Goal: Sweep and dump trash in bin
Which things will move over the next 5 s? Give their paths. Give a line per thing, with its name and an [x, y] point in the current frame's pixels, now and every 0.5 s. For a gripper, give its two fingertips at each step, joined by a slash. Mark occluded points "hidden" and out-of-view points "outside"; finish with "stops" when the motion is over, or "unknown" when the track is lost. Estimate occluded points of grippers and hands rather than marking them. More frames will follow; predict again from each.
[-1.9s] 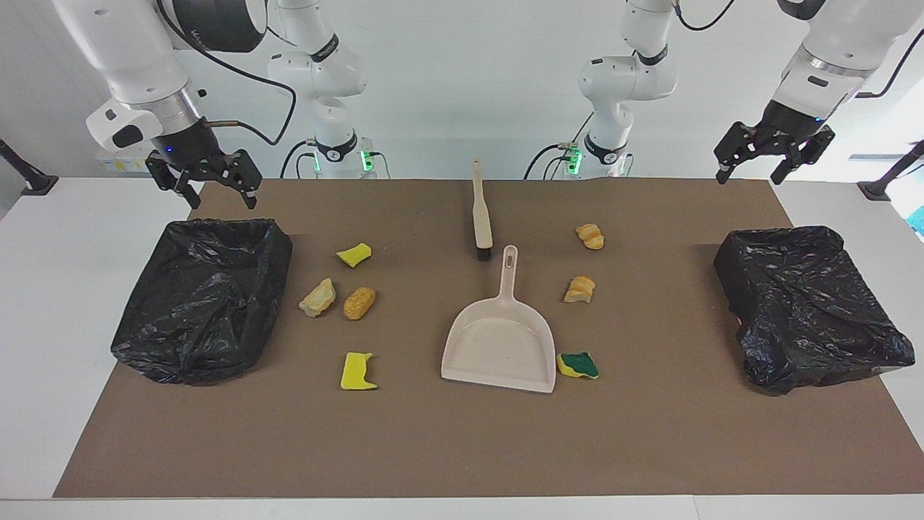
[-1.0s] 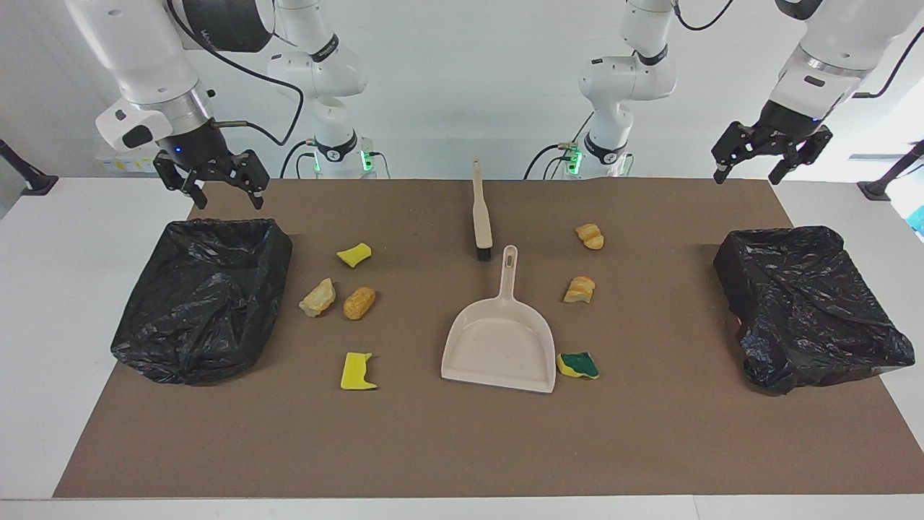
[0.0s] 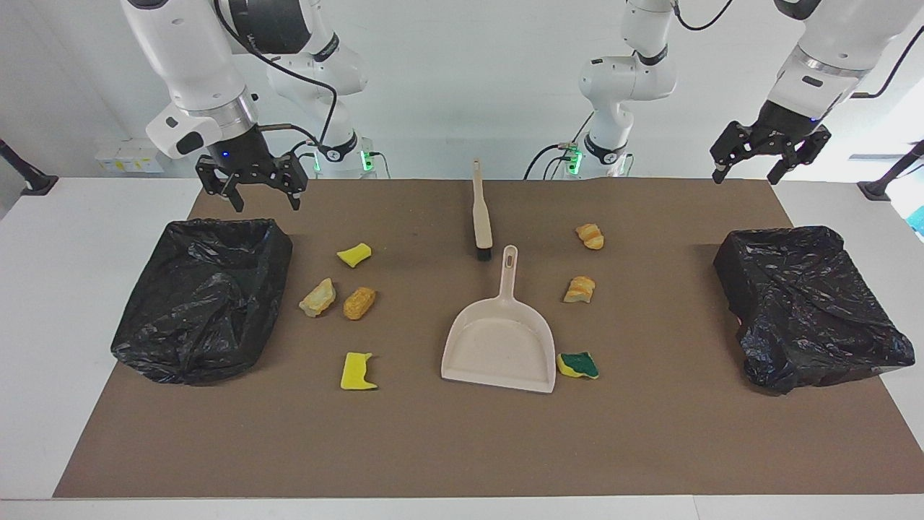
robot's left gripper: [720, 180]/[771, 180] [703, 176]/[754, 178] [674, 176]/[723, 178] [642, 184]/[689, 188] [608, 185]/[653, 189] [596, 183]/[638, 186] [578, 175]/[619, 179] [565, 171]/[605, 175] [546, 168]/[586, 171] [538, 167]/[577, 169] [522, 166]/[559, 167]
robot's right gripper: [242, 208]/[293, 206] [282, 214]/[332, 214] [351, 221]/[399, 224] [419, 231]/[464, 234] [451, 246]/[493, 248] [476, 260]/[515, 261] [484, 266]/[518, 266] [488, 270]/[517, 269] [495, 273]/[511, 272] [488, 283]/[501, 280] [485, 290]/[503, 285]

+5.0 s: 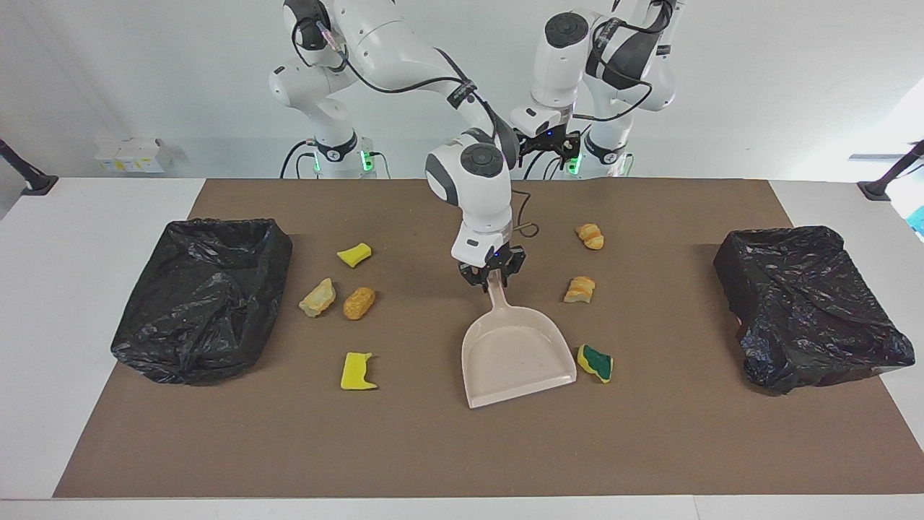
beige dustpan: [514, 345] [512, 348] [494, 347] [475, 327] [460, 312] [440, 311] [438, 308] [435, 308] [436, 306] [437, 302] [441, 295]
beige hand brush: hidden hidden [481, 215] [481, 215] [481, 215] [481, 215] [481, 215] [480, 215] [489, 211] [533, 209] [578, 208]
robot's left gripper: [522, 166]/[560, 167] [510, 165]/[547, 166] [497, 163]/[532, 164] [485, 164]/[519, 165] [467, 173]/[500, 173] [466, 180]/[495, 180] [468, 181]/[492, 182] [476, 183]/[485, 183] [478, 181]/[487, 181] [516, 174]/[526, 172] [561, 173]/[571, 169]
robot's right gripper: [485, 290]/[503, 285] [485, 297]/[497, 292] [454, 303]/[466, 297] [420, 280]/[431, 271] [402, 278]/[411, 267] [382, 287]/[389, 276] [382, 286]/[388, 275] [380, 286]/[386, 275] [381, 285]/[386, 274] [382, 284]/[387, 272] [389, 284]/[392, 272]

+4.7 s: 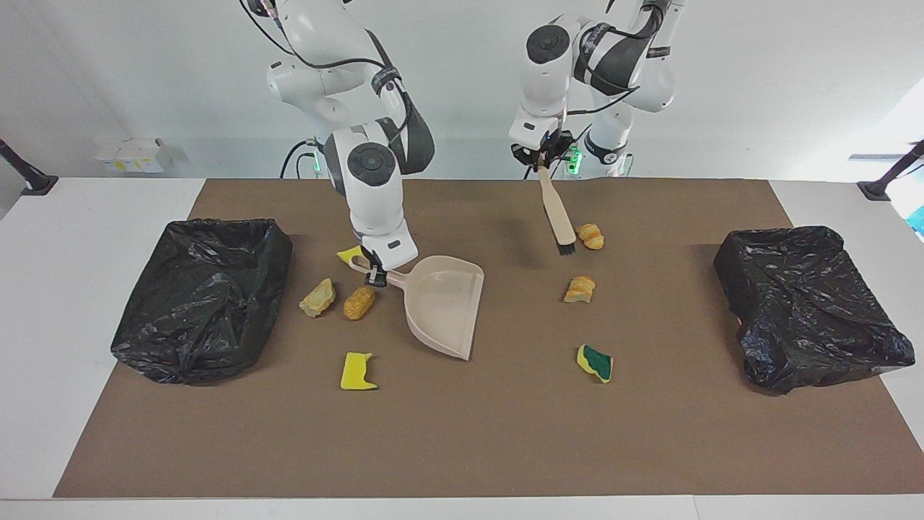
beige dustpan: [437, 300] [442, 291] [449, 281] [452, 275] stops
beige hand brush: [556, 209] [591, 208] [615, 207] [600, 219] [579, 237] [543, 241] [527, 249] [562, 279] [612, 319] [627, 341] [604, 333]
small ridged bread piece: [589, 235] [589, 235] [589, 235] [586, 238] [567, 255] [530, 266] [510, 272] stops
golden croissant piece: [579, 290] [579, 290] [579, 290] [579, 290] [576, 292] [558, 302] [546, 309] stops
green and yellow sponge piece: [595, 363] [595, 363] [595, 363] [595, 363] [595, 363] [595, 363] [595, 363] [595, 363] [595, 363] [594, 362] [577, 348]
robot's left gripper: [534, 170]/[543, 168] [576, 175]/[584, 171] [586, 175]/[594, 170] [567, 190]/[574, 185] [551, 208]/[558, 204] [523, 210]/[532, 209] [512, 207]/[521, 208] [559, 235]/[569, 238] [623, 274]/[634, 277] [638, 299]/[650, 303] [628, 295]/[639, 300]
robot's right gripper: [382, 285]/[386, 273] [393, 281]/[395, 270] [395, 275]/[396, 264] [398, 273]/[398, 262] [400, 273]/[401, 262] stops

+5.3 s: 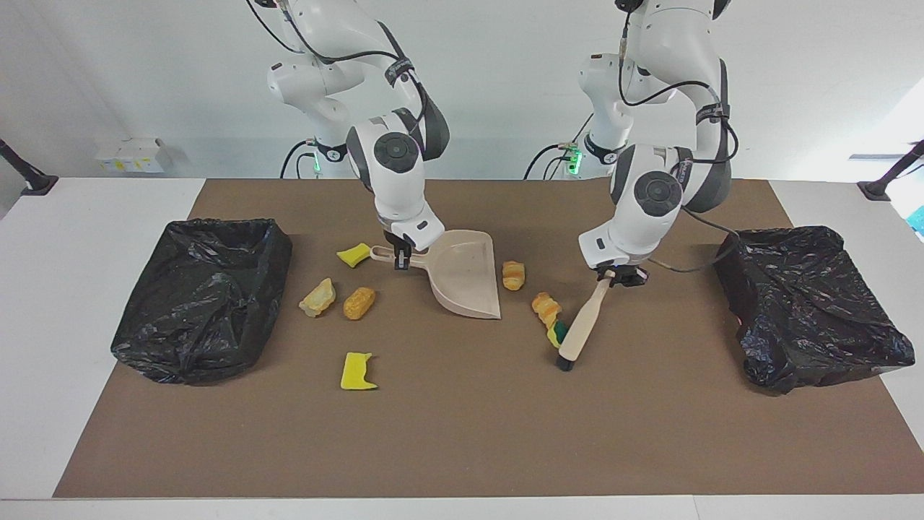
beige dustpan: [456, 272] [456, 272] [456, 272] [456, 272] [456, 271] [452, 269] [452, 267] [454, 266] [447, 267] [439, 268] [402, 263]
beige hand brush: [583, 319] [532, 289] [501, 270] [499, 257] [519, 245] [525, 226] [502, 221] [481, 222] [489, 209] [497, 196] [495, 188]
small ridged bread piece: [513, 274] [505, 267] [491, 250] [491, 250] [491, 250] [489, 248] [485, 247] [466, 247] [463, 248] [458, 248] [424, 241]
golden croissant piece: [546, 308] [514, 283] [481, 269] [479, 269] [482, 268] [478, 266] [475, 265] [459, 272] [453, 272] [446, 273] [410, 268]
green and yellow sponge piece: [557, 334] [510, 304] [478, 292] [469, 289] [469, 289] [465, 286] [465, 284] [464, 292] [458, 293] [451, 294] [415, 291]
robot's left gripper: [601, 279]/[611, 284] [540, 245]/[550, 249] [505, 226]/[515, 229] [497, 218]/[506, 221] [508, 201]/[518, 201] [510, 186]/[519, 184] [485, 184]/[494, 183] [465, 186]/[474, 186] [463, 181]/[472, 181] [484, 160]/[493, 159] [482, 157]/[491, 156]
robot's right gripper: [404, 269]/[405, 258] [404, 269]/[405, 258] [404, 269]/[404, 258] [403, 269]/[404, 258] [403, 269]/[404, 258] [398, 271]/[398, 259] [400, 269]/[400, 258] [402, 268]/[402, 257] [401, 269]/[401, 258] [386, 267]/[386, 255] [342, 266]/[342, 253]

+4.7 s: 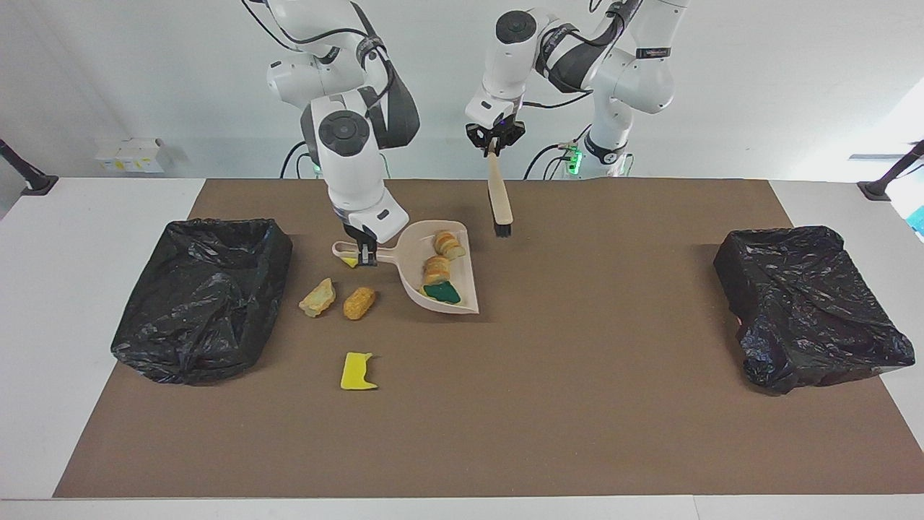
beige dustpan: [429, 266] [386, 262] [319, 244] [248, 230] [180, 234] [148, 252] [147, 248] [147, 243] [139, 228] [135, 225] [145, 229]
small ridged bread piece: [448, 244] [409, 240] [345, 222] [279, 210] [218, 216] [193, 237] [211, 244] [230, 251] stops
golden croissant piece: [436, 270] [395, 267] [331, 249] [261, 236] [196, 240] [166, 259] [189, 268] [213, 277] stops
green and yellow sponge piece: [440, 292] [399, 290] [334, 272] [262, 257] [191, 262] [150, 282] [149, 278] [149, 272] [143, 256] [146, 253] [161, 255]
robot's left gripper: [485, 155]/[494, 155] [479, 158]/[488, 157] [478, 163]/[486, 163] [479, 167]/[488, 166] [478, 168]/[488, 167] [467, 165]/[499, 164] [474, 162]/[508, 161] [514, 166]/[552, 167] [544, 172]/[583, 171] [597, 182]/[639, 179] [668, 200]/[714, 199]
robot's right gripper: [373, 265]/[373, 253] [322, 264]/[322, 250] [256, 248]/[256, 235] [177, 237]/[178, 224] [87, 228]/[92, 215] [68, 223]/[77, 211] [67, 217]/[77, 205] [73, 206]/[83, 193] [64, 178]/[75, 166] [66, 180]/[77, 168] [75, 183]/[85, 171]

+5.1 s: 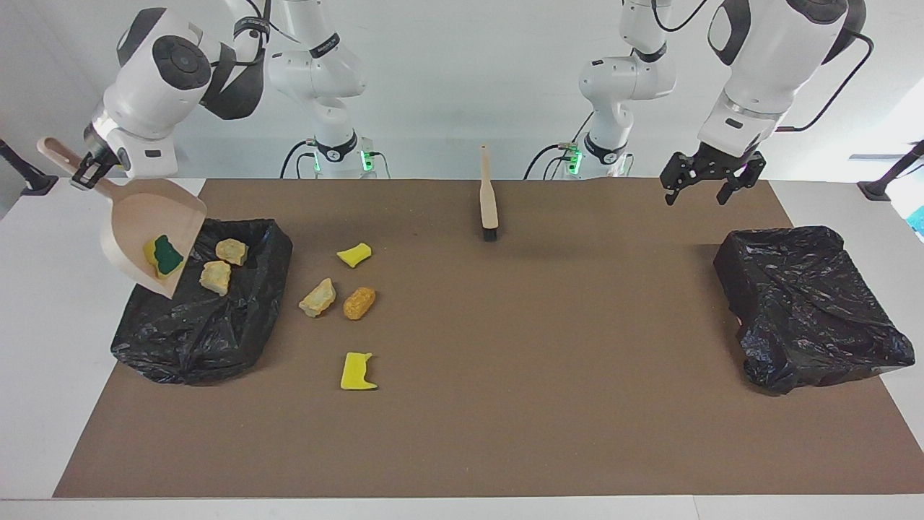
beige dustpan: [146, 230] [134, 217] [133, 215] [165, 218] [217, 230] [263, 249] [333, 271] [398, 292] [457, 313] [492, 334] [492, 334]
green and yellow sponge piece: [163, 256] [166, 249] [181, 268] [188, 277] stops
robot's left gripper: [671, 202]/[719, 201] [684, 214]/[735, 213] [686, 213]/[737, 212] [694, 211]/[746, 211] [705, 210]/[757, 211] stops
robot's right gripper: [77, 184]/[87, 172] [62, 171]/[72, 159] [60, 170]/[69, 158] [91, 177]/[100, 165] [147, 183]/[159, 173] [216, 188]/[231, 182] [306, 205]/[321, 201] [391, 233]/[405, 231] [454, 257]/[467, 255] [480, 279]/[496, 279] [466, 264]/[505, 261]

